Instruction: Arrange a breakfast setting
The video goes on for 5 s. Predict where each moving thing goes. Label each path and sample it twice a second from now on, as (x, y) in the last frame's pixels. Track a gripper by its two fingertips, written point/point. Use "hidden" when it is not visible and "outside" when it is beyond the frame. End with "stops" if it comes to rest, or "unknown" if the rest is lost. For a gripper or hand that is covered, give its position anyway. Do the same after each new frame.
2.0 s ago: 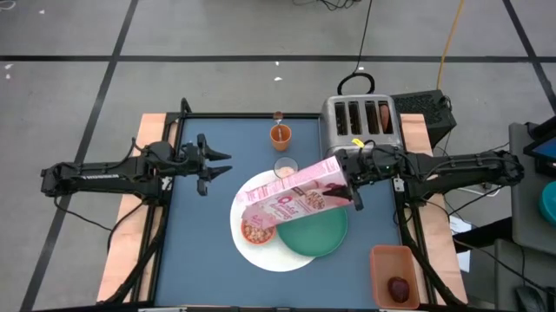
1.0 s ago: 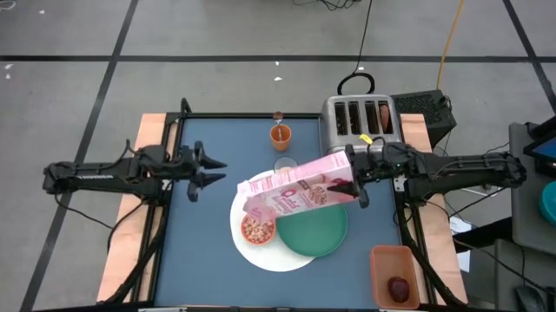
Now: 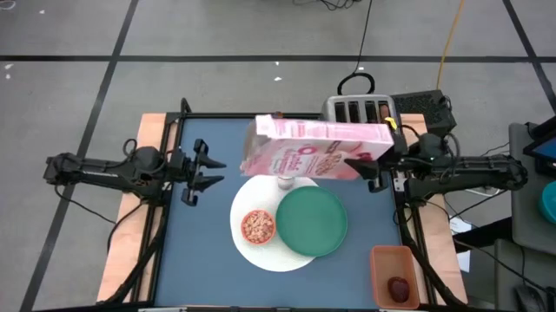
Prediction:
pink cereal box: (317, 148) (372, 128) (428, 107) (483, 87) (464, 86) (451, 87) (440, 88) (415, 93) (403, 95) (394, 98) (386, 100)
robot's left gripper: (227, 166)/(225, 178) (231, 165)/(229, 177) (240, 163)/(238, 175) (268, 153)/(268, 166) (277, 127)/(278, 139) (276, 117)/(279, 132) (279, 112)/(284, 137) (323, 107)/(328, 135) (351, 107)/(352, 139) (362, 109)/(360, 141) (362, 109)/(360, 141)
robot's right gripper: (348, 157)/(345, 141) (395, 139)/(392, 120) (430, 132)/(427, 112) (462, 129)/(458, 109) (452, 130)/(448, 110) (446, 131)/(443, 110) (439, 131)/(437, 111) (426, 133)/(423, 113) (423, 133)/(421, 113) (422, 133)/(421, 113) (403, 135)/(405, 115)

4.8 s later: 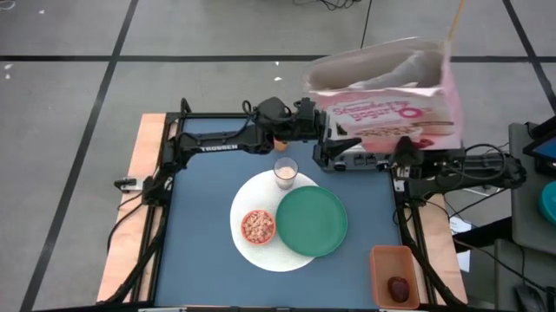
pink cereal box: (389, 99) (382, 102) (375, 105) (371, 105) (369, 104) (367, 102) (365, 98) (363, 94) (361, 85) (345, 62) (322, 42)
robot's left gripper: (362, 109)/(360, 141) (362, 109)/(360, 142) (361, 110)/(360, 145) (357, 103)/(357, 140) (357, 106)/(357, 135) (357, 111)/(357, 131) (357, 110)/(357, 129) (356, 106)/(356, 125) (353, 97)/(352, 116) (346, 85)/(346, 104) (319, 52)/(320, 72)
robot's right gripper: (408, 135)/(410, 115) (399, 136)/(401, 116) (394, 137)/(397, 117) (392, 137)/(394, 117) (389, 138)/(391, 118) (389, 137)/(391, 118) (388, 138)/(390, 118) (383, 144)/(386, 111) (378, 145)/(382, 111) (374, 139)/(379, 108) (368, 138)/(375, 108)

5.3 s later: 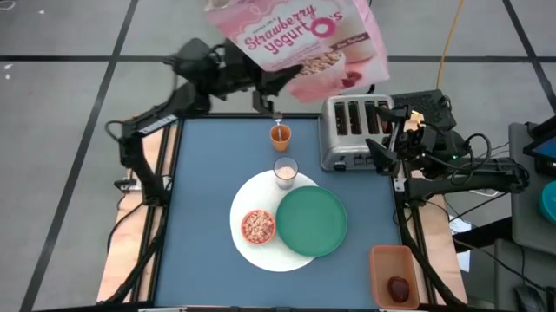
pink cereal box: (301, 31) (222, 26) (216, 62) (209, 89) (203, 113) (198, 120) (194, 122) stops
robot's left gripper: (299, 43)/(301, 63) (227, 39)/(234, 58) (215, 76)/(224, 89) (199, 112)/(209, 120) (199, 127)/(209, 133) (193, 134)/(204, 138) (189, 137)/(200, 140) (191, 140)/(201, 143) (191, 140)/(201, 144) (188, 140)/(204, 145) (186, 140)/(206, 145)

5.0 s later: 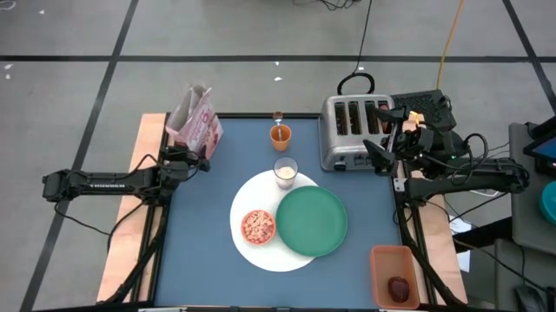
robot's left gripper: (186, 140)/(206, 145) (179, 142)/(199, 148) (179, 148)/(198, 151) (183, 154)/(201, 156) (185, 162)/(203, 163) (188, 170)/(205, 171) (199, 177)/(213, 184) (219, 163)/(226, 183) (224, 161)/(229, 183) (222, 152)/(228, 174) (218, 155)/(222, 177)
robot's right gripper: (365, 139)/(372, 110) (365, 139)/(372, 110) (365, 139)/(372, 110) (365, 139)/(372, 110) (365, 139)/(372, 110) (365, 139)/(372, 110) (365, 139)/(372, 110) (365, 139)/(372, 110) (365, 139)/(372, 110) (365, 128)/(374, 103) (365, 128)/(374, 102)

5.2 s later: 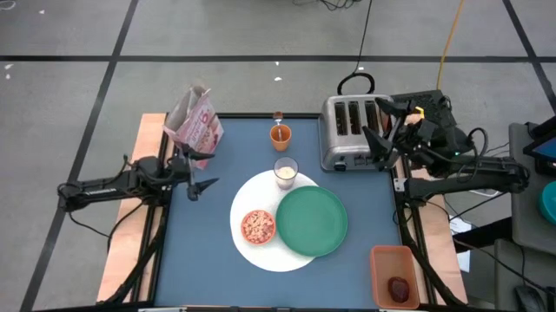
robot's right gripper: (365, 125)/(376, 99) (369, 95)/(391, 80) (381, 76)/(412, 68) (382, 68)/(411, 62) (367, 95)/(390, 89) (356, 106)/(375, 98) (370, 111)/(392, 104) (372, 112)/(391, 105) (375, 113)/(390, 107) (378, 114)/(388, 110) (381, 113)/(385, 111)

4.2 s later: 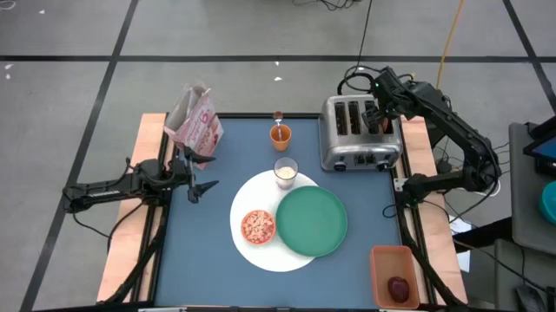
brown bagel half: (384, 118) (384, 118) (385, 119) (385, 119) (386, 118) (385, 115) (373, 113) (352, 128) (333, 153) (313, 184) (308, 204)
robot's right gripper: (377, 115)/(389, 110) (379, 114)/(387, 110) (381, 113)/(385, 111) (381, 112)/(384, 111) (381, 108)/(384, 106) (382, 102)/(386, 100) (379, 96)/(383, 94) (354, 114)/(357, 113) (335, 137)/(337, 135) (308, 178)/(309, 174) (294, 206)/(294, 203)

